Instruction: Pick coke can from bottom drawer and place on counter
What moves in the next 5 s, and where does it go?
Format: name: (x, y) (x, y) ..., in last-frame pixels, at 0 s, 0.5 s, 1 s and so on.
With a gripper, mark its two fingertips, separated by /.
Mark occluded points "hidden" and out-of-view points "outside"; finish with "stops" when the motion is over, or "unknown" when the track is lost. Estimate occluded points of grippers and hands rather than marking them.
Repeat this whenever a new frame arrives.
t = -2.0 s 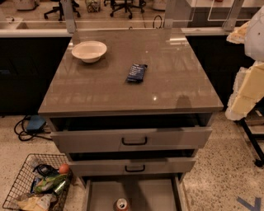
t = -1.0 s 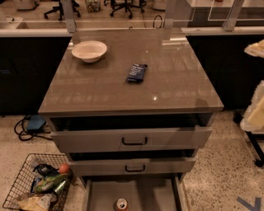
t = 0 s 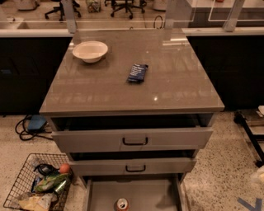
white robot gripper: (259, 108)/(252, 179) (250, 118)/(253, 193) (246, 118)/(253, 193) (241, 130)/(244, 197) (236, 152)/(240, 209) (230, 166)/(233, 209) (224, 176)/(226, 209) (220, 178)/(220, 209) (213, 182)/(212, 209) (204, 185)/(202, 209) (192, 186)/(190, 209)

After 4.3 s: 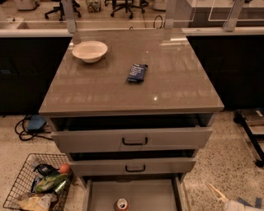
white robot gripper: (208, 184)/(206, 209) (196, 186)/(194, 209) (185, 187)/(182, 209) (173, 188)/(170, 209) (159, 189)/(156, 209) (150, 190)/(146, 209) (144, 190)/(140, 209) (137, 189)/(132, 209) (133, 189)/(128, 209) (129, 188)/(124, 209) (127, 187)/(122, 209)

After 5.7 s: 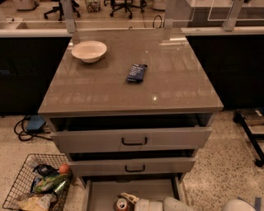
red coke can: (122, 206) (121, 208) (121, 208) (121, 208) (122, 206) (130, 205) (139, 203) (145, 199) (148, 196) (148, 195) (147, 190)
white robot gripper: (121, 194)/(119, 209) (119, 198)/(118, 209) (118, 198)/(117, 209) (118, 198)/(117, 209) (120, 196)/(118, 209) (128, 195)/(125, 209) (137, 192)/(132, 209) (143, 188)/(139, 207) (146, 185)/(141, 205) (147, 184)/(141, 203) (146, 177)/(140, 196)

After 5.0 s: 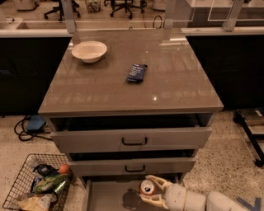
red coke can: (147, 190) (152, 184) (160, 178) (174, 170) (184, 163) (190, 156) (191, 153) (198, 145) (207, 135) (208, 111) (212, 87)
white robot gripper: (146, 177)/(140, 196) (152, 169)/(144, 186) (160, 163)/(151, 181) (175, 154)/(164, 171) (188, 147)/(174, 164) (194, 139)/(180, 155) (195, 137)/(180, 152) (204, 128)/(186, 143) (215, 117)/(194, 131) (217, 91)/(196, 106) (221, 66)/(199, 82)

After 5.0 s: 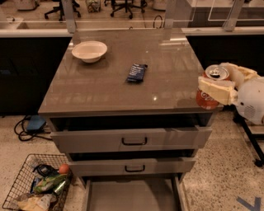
red coke can: (212, 87) (210, 74) (198, 69) (177, 66) (170, 64) (170, 64) (170, 63) (168, 57) (166, 52) (169, 58) (170, 62)
white robot gripper: (221, 66)/(199, 82) (218, 54)/(198, 68) (204, 50)/(189, 63) (176, 50)/(163, 61) (167, 49)/(155, 60) (167, 48)/(156, 59) (167, 48)/(156, 58) (167, 42)/(156, 51) (167, 36)/(155, 44) (170, 43)/(158, 51) (173, 47)/(160, 56)

